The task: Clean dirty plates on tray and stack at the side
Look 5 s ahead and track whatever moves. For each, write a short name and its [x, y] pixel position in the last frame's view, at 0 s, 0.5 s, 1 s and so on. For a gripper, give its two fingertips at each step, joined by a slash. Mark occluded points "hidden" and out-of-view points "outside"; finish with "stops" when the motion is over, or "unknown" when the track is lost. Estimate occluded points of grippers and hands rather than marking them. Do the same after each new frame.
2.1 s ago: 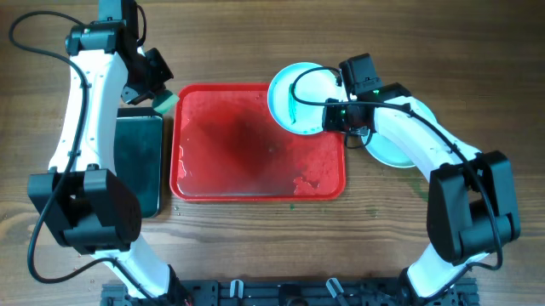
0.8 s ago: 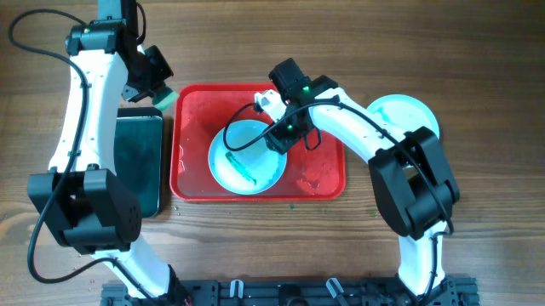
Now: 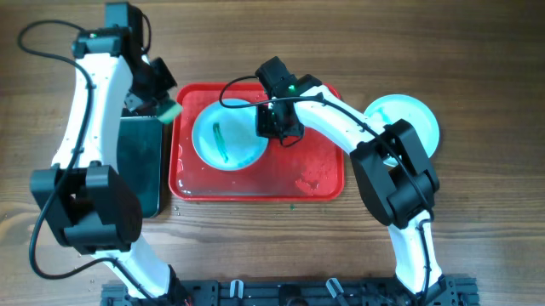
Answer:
light blue plate: [230, 134] [224, 131] [223, 137] [221, 135] [224, 136] [229, 138] [256, 129] [275, 105] [280, 97] [309, 104] [349, 116]
green sponge: [169, 110] [220, 128] [226, 156] [222, 146] [213, 129] [200, 106] [185, 99] [177, 106] [177, 106] [171, 110] [160, 115]
robot's left gripper: [163, 101]/[163, 101] [216, 118]/[216, 118] [232, 152]/[232, 152] [191, 135]/[191, 135] [212, 117]/[212, 117] [239, 136]/[239, 136] [173, 99]/[173, 99] [170, 100]/[171, 99] [170, 100]/[170, 100] [169, 100]/[169, 100] [154, 110]/[154, 109]
robot's right gripper: [266, 135]/[267, 135] [260, 132]/[260, 132] [258, 133]/[258, 133] [255, 133]/[255, 133] [256, 133]/[256, 133] [255, 134]/[255, 134] [295, 114]/[295, 114] [295, 99]/[295, 99] [287, 112]/[287, 112] [416, 80]/[416, 80] [426, 143]/[426, 143]

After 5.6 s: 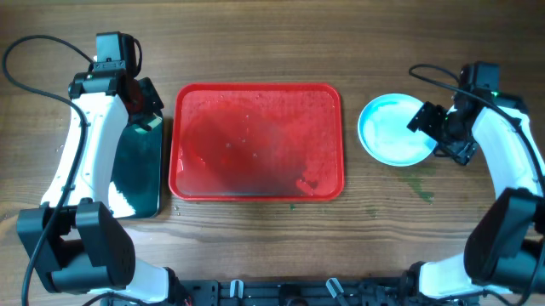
green sponge: [147, 122] [131, 140] [130, 178] [130, 178] [130, 178] [130, 178] [130, 178] [130, 178] [124, 167] [116, 161] [115, 164]
robot's left gripper: [140, 112]/[140, 112] [124, 130]/[124, 130] [106, 179]/[135, 159] [109, 180]/[142, 155] [109, 180]/[142, 155] [110, 180]/[142, 155] [110, 179]/[142, 155] [110, 179]/[142, 155] [103, 152]/[139, 124] [120, 158]/[165, 145] [132, 165]/[178, 159]
robot's right gripper: [415, 129]/[449, 152] [366, 103]/[405, 113] [353, 107]/[392, 113] [363, 107]/[405, 110] [413, 91]/[467, 104] [393, 145]/[444, 141] [373, 162]/[419, 151] stops

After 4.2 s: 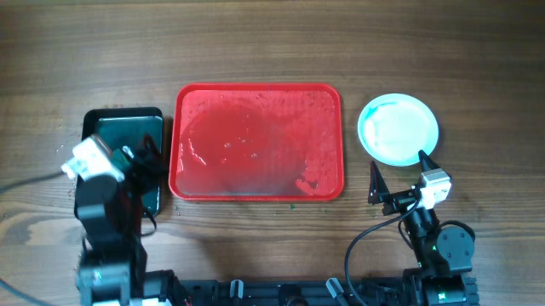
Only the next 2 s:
robot's left gripper: [105, 160]/[144, 134] [128, 160]/[175, 152] [133, 164]/[180, 159] stops

